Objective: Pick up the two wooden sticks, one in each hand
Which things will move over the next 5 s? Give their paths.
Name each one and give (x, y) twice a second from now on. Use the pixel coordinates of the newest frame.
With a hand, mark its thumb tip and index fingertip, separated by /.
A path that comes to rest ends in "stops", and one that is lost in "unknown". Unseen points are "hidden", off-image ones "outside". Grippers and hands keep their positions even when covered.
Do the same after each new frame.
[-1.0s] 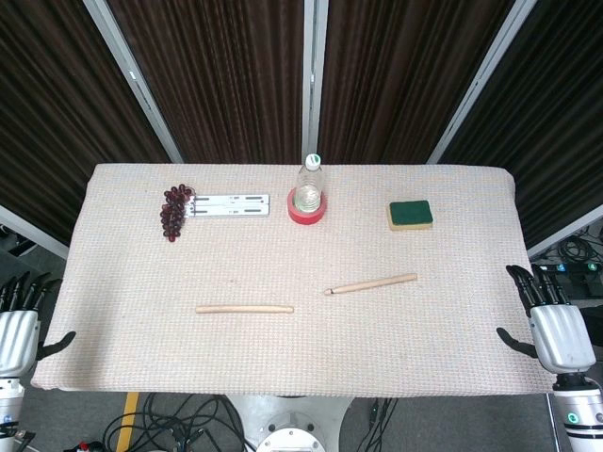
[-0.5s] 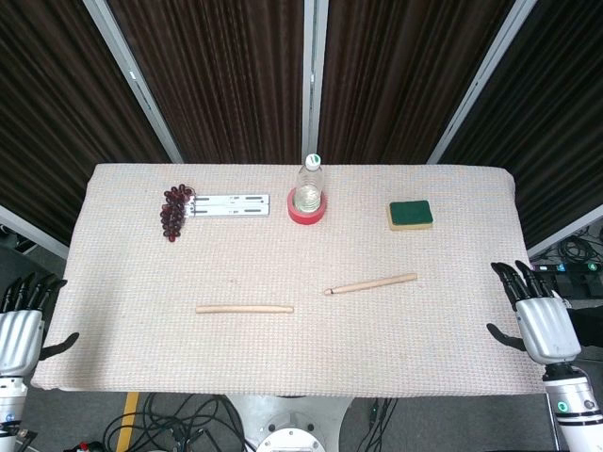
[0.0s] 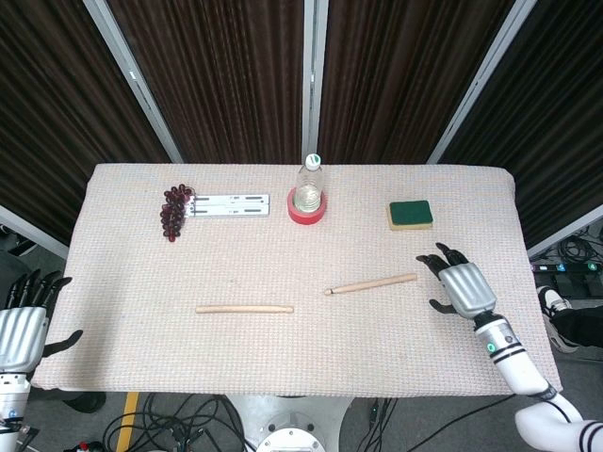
wooden drumstick: (371, 284) (371, 284) (371, 284) (371, 284) (370, 284) (369, 286) (385, 262) (396, 254) (397, 256) stops
left robot hand: (81, 331)/(71, 279) (79, 333)/(68, 281) (79, 334)/(67, 281) (78, 334)/(67, 282) (78, 334)/(67, 282) (98, 316)/(95, 265) (152, 300)/(157, 265) (205, 307)/(210, 283) (214, 314)/(220, 291) (216, 316)/(220, 297) (217, 315)/(220, 299)
right robot hand: (431, 301)/(417, 258) (398, 290)/(386, 269) (396, 286)/(388, 271) (395, 285)/(388, 273) (394, 284)/(387, 274) (394, 286)/(388, 277) (412, 264)/(408, 253) (423, 259)/(420, 248) (422, 260)/(420, 250) stops

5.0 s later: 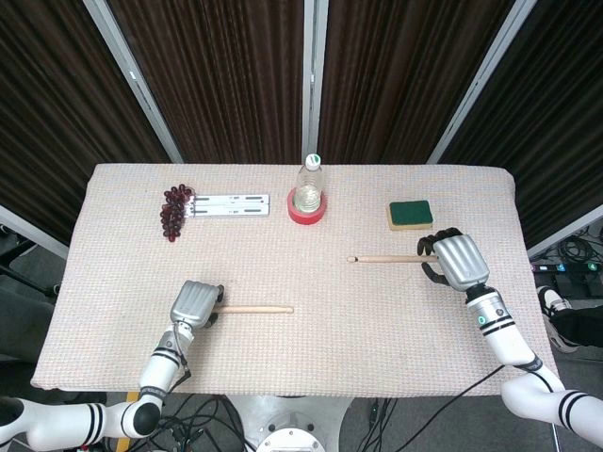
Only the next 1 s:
wooden drumstick: (244, 309) (244, 299) (245, 288)
robot's right hand: (431, 247) (432, 248) (435, 259)

